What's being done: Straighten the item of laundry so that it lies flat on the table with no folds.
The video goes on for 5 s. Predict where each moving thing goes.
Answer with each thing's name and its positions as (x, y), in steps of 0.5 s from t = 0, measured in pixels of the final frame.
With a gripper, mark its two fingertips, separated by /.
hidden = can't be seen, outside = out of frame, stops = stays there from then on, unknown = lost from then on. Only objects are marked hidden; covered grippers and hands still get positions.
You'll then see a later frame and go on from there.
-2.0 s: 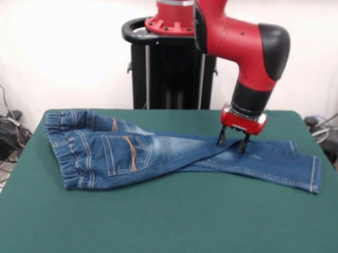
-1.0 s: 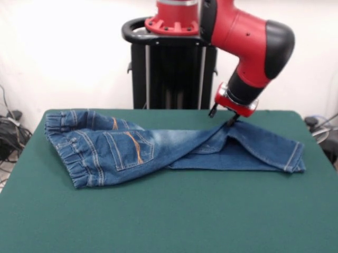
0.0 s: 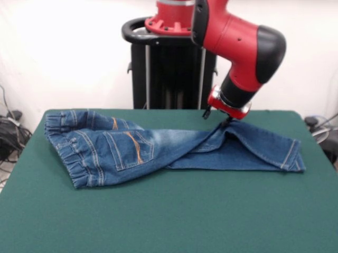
gripper: (220, 125)/(208, 119) (212, 122)/(212, 122) (209, 128)/(209, 128) (211, 126)/(211, 126) (213, 124)/(213, 124) (216, 123)/(216, 123) (221, 120)/(221, 120) (218, 120)/(218, 120) (210, 122)/(210, 122) (207, 136)/(207, 136) (208, 140)/(207, 140)

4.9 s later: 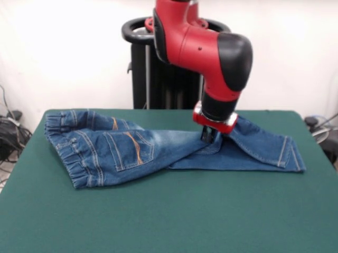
gripper: (208, 140)/(207, 140) (212, 140)/(199, 135) (215, 137)/(202, 132) (221, 135)/(207, 131) (222, 135)/(208, 131) (231, 134)/(217, 131) (237, 133)/(223, 130) (237, 131)/(223, 127) (232, 132)/(219, 129) (230, 132)/(217, 128) (230, 135)/(217, 132)

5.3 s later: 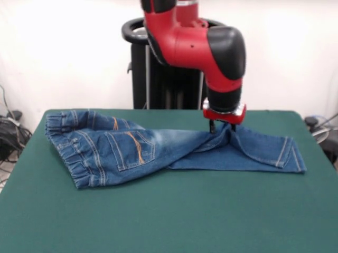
gripper: (231, 136)/(217, 133) (234, 134)/(220, 134) (237, 136)/(223, 135) (237, 137)/(223, 135) (237, 137)/(223, 135) (236, 137)/(224, 136) (229, 137)/(229, 137) stops

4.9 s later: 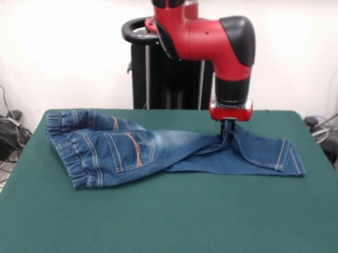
blue denim jeans: (162, 150) (162, 155) (161, 156) (161, 157) (159, 157) (157, 162) (157, 169) (158, 173) (158, 173) (156, 172) (155, 171)
gripper: (229, 138)/(229, 138) (228, 141)/(228, 141) (224, 146)/(224, 146) (219, 149)/(219, 149) (213, 144)/(213, 144) (216, 151)/(216, 151) (247, 176)/(247, 176) (250, 182)/(250, 182) (240, 181)/(240, 181) (210, 179)/(210, 179) (194, 183)/(194, 183)

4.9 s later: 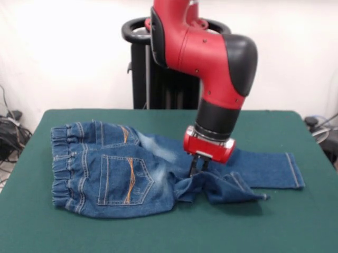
gripper: (196, 181)/(196, 181) (193, 184)/(192, 184) (197, 187)/(180, 182) (196, 186)/(180, 181) (192, 177)/(174, 172) (191, 186)/(173, 182) (202, 200)/(184, 197) (219, 198)/(201, 195) (223, 198)/(204, 196) (224, 198)/(206, 196) (233, 194)/(215, 193)

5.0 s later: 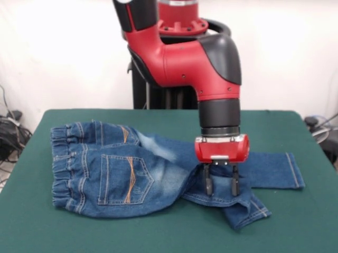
gripper: (233, 194)/(215, 193) (241, 191)/(222, 190) (254, 186)/(235, 185) (253, 186)/(235, 185) (255, 185)/(236, 184) (251, 185)/(231, 183) (250, 174)/(231, 172) (229, 148)/(212, 145) (195, 149)/(179, 146) (171, 150)/(154, 146) (162, 146)/(146, 143)

